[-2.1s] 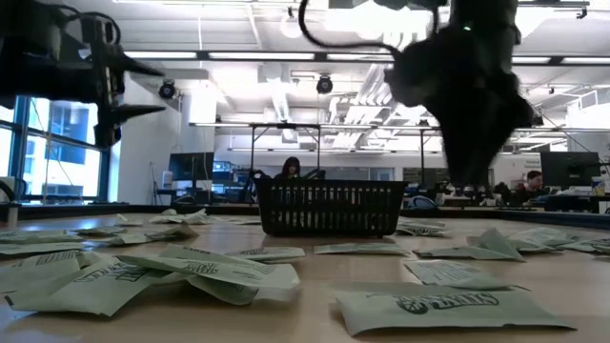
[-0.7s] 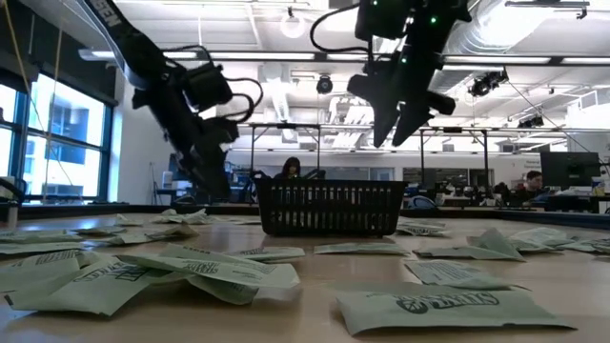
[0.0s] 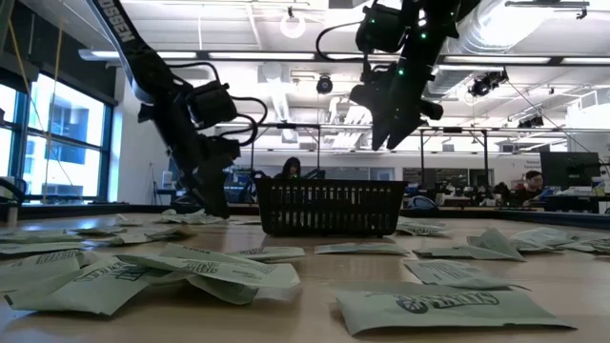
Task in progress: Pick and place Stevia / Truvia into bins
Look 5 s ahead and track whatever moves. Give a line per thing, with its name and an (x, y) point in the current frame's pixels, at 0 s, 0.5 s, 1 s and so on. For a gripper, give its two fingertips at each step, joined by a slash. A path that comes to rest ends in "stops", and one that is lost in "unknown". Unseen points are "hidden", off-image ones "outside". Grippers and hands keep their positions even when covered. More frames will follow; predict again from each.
green stevia packet: (238, 220) (239, 219) (292, 120) (308, 146) (305, 175) hidden hidden hidden hidden hidden hidden
robot's left gripper: (222, 222)/(228, 221) (236, 221)/(237, 220) (302, 116)/(302, 115) (313, 165)/(313, 164) (301, 166)/(300, 160) (269, 162)/(268, 157) (262, 212)/(264, 208) (246, 216)/(251, 213) (249, 216)/(256, 213) (252, 217)/(258, 214) (247, 221)/(253, 219)
robot's right gripper: (374, 149)/(387, 149) (375, 150)/(387, 151) (376, 118)/(386, 120) (395, 89)/(407, 93) (395, 85)/(408, 89) (403, 95)/(415, 97) (407, 94)/(419, 95) (410, 100)/(421, 101) (411, 107)/(422, 107) stops

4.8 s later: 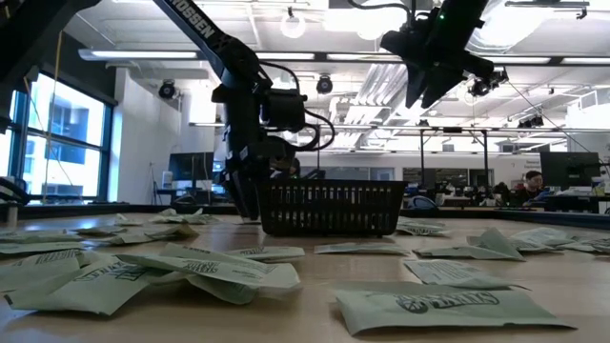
green stevia packet: (259, 220) (259, 220) (259, 220) (259, 220) (259, 220) (261, 216) (268, 198) (276, 179) (283, 165) (286, 169) (290, 173)
robot's left gripper: (248, 221)/(255, 218) (247, 221)/(250, 220) (259, 188)/(259, 188) (271, 186)/(274, 185) (273, 200)/(279, 199) (269, 213)/(273, 215) (271, 219)/(274, 220) (272, 215)/(272, 215) (308, 160)/(308, 160) (297, 194)/(296, 194) (297, 161)/(295, 160)
robot's right gripper: (408, 107)/(421, 109) (408, 107)/(421, 108) (408, 107)/(421, 108) (409, 107)/(421, 108) (409, 108)/(421, 110) (410, 108)/(422, 110) (410, 109)/(422, 111) (410, 109)/(422, 111) (418, 112)/(430, 113) (423, 112)/(435, 113) (429, 112)/(441, 114)

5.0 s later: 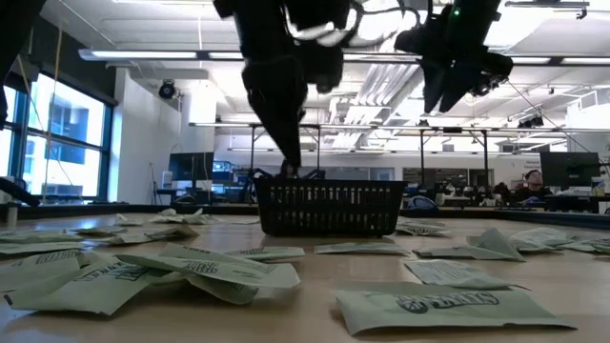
green stevia packet: (248, 222) (248, 222) (248, 222) (264, 183) (285, 134) (297, 159) (303, 186) hidden hidden hidden hidden
robot's left gripper: (297, 161)/(295, 160) (251, 194)/(259, 191) (250, 214)/(263, 212) (241, 225)/(246, 225) (284, 147)/(284, 146) (310, 175)/(310, 175) (319, 190)/(318, 189) (312, 199)/(310, 196) (285, 106)/(286, 98) (255, 65)/(260, 52) (240, 79)/(249, 72)
robot's right gripper: (429, 112)/(441, 114) (436, 118)/(448, 119) (428, 119)/(440, 120) (429, 119)/(441, 120) (472, 113)/(482, 113) (488, 95)/(501, 96) (486, 97)/(498, 98) (483, 97)/(495, 97) (457, 163)/(465, 165) (441, 212)/(435, 209) (417, 212)/(408, 212)

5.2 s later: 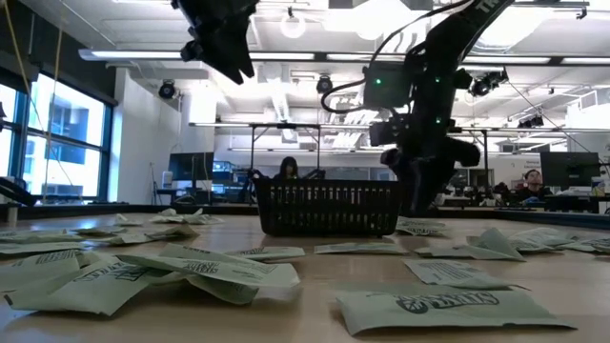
green stevia packet: (203, 220) (203, 220) (203, 220) (203, 220) (203, 220) (203, 220) (203, 220) (211, 213) (248, 179) (286, 144) (309, 124)
robot's left gripper: (241, 85)/(252, 78) (242, 97)/(253, 90) (239, 100)/(249, 94) (231, 103)/(237, 99) (196, 117)/(199, 113) (198, 151)/(202, 146) (192, 219)/(203, 217) (202, 219)/(209, 219) (218, 218)/(219, 218) (273, 150)/(274, 150) (314, 141)/(314, 141)
robot's right gripper: (413, 215)/(401, 212) (419, 228)/(401, 224) (415, 234)/(406, 232) (389, 160)/(389, 161) (339, 151)/(347, 158) (381, 138)/(396, 139) (385, 144)/(400, 144) (385, 144)/(400, 144) (387, 144)/(402, 144) (392, 139)/(405, 139) (465, 90)/(479, 88)

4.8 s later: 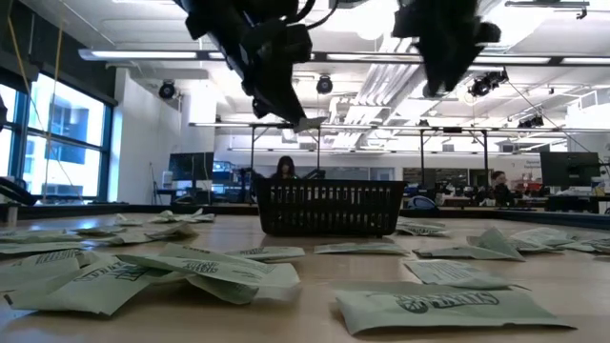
green stevia packet: (543, 236) (543, 236) (543, 236) (548, 237) (457, 191) (371, 169) hidden hidden hidden hidden hidden
green stevia packet: (126, 221) (126, 221) (126, 221) (126, 221) (126, 221) (126, 221) (126, 221) (124, 219) (122, 216) (179, 171) (266, 146)
robot's left gripper: (307, 123)/(307, 123) (289, 193)/(288, 191) (281, 135)/(278, 124) (251, 75)/(250, 63) (202, 89)/(201, 83) (132, 144)/(135, 139) (114, 184)/(127, 180) (117, 225)/(142, 222) (132, 222)/(135, 223) (144, 189)/(144, 189) (281, 116)/(281, 116)
robot's right gripper: (436, 96)/(450, 93) (480, 112)/(495, 111) (535, 148)/(552, 156) (538, 239)/(573, 239) (470, 224)/(472, 224) (346, 162)/(351, 164) (356, 145)/(379, 150) (379, 144)/(406, 143) (393, 145)/(414, 139) (446, 135)/(458, 121) (509, 165)/(536, 164)

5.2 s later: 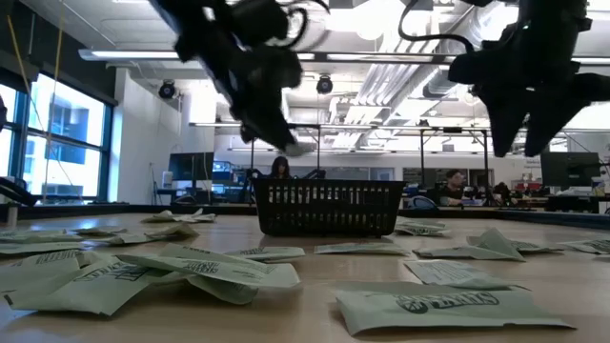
robot's left gripper: (297, 153)/(297, 152) (282, 165)/(283, 160) (243, 120)/(248, 117) (197, 151)/(205, 145) (200, 149)/(209, 143) (199, 150)/(207, 144) (202, 149)/(210, 143) (207, 147)/(214, 141) stops
robot's right gripper: (499, 157)/(526, 158) (468, 152)/(493, 153) (439, 157)/(463, 161) (377, 193)/(397, 199) (356, 209)/(369, 210) (355, 225)/(364, 226) (348, 188)/(349, 188) (350, 193)/(371, 195) (350, 219)/(372, 220) (347, 229)/(369, 230) (374, 233)/(381, 232)

